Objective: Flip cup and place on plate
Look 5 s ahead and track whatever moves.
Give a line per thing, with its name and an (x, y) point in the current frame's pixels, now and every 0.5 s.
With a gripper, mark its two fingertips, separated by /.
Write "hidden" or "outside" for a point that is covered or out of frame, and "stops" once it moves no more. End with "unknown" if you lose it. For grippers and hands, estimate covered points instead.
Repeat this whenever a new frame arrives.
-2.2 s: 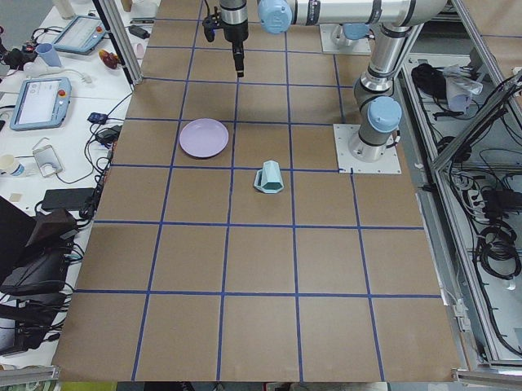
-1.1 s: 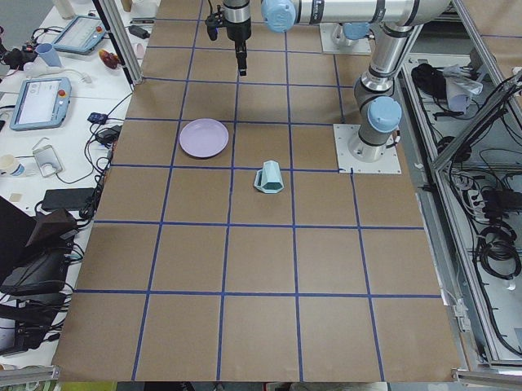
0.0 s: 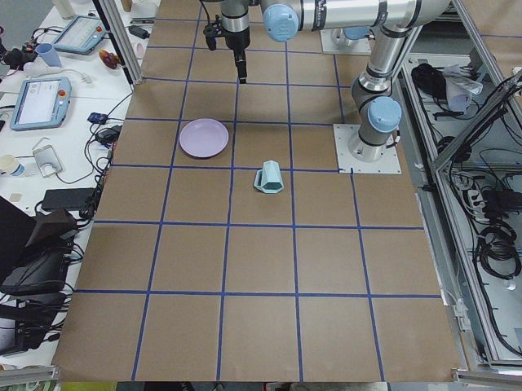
robot's left gripper: (243, 86)/(240, 69) (246, 102)/(240, 84) (249, 125)/(243, 105) (255, 144)/(249, 122) (263, 163)/(257, 139) (269, 178)/(263, 154) (270, 187)/(264, 164) (273, 193)/(267, 170) (274, 191)/(268, 168) (276, 189)/(269, 168) (273, 183)/(269, 170)

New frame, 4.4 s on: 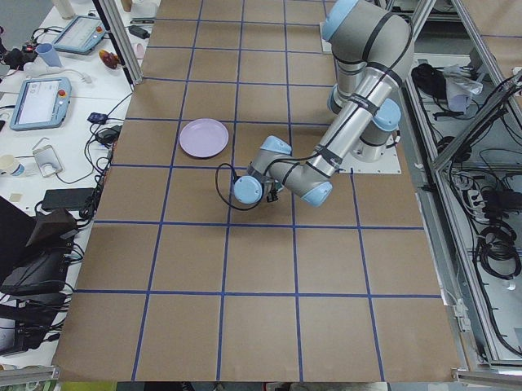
mint green faceted cup: (270, 178) (270, 178) (270, 178) (259, 171) (248, 163) (236, 156) (221, 142) (206, 129) (197, 123) (197, 126) (198, 128)
robot's left gripper: (276, 190)/(270, 169) (274, 185)/(269, 169) (271, 181)/(267, 171) (264, 175)/(263, 173) (255, 164)/(254, 162) (236, 148)/(236, 146) (216, 126)/(216, 124) (205, 117)/(206, 115) (201, 118)/(202, 116) (202, 120)/(203, 118) (202, 123)/(203, 121)

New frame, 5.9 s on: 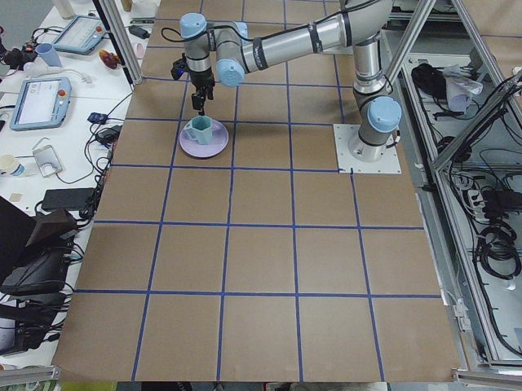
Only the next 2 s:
robot's left gripper: (203, 115)/(211, 101) (211, 103)/(216, 87) (220, 89)/(220, 73) (226, 76)/(227, 61) (228, 75)/(231, 59)

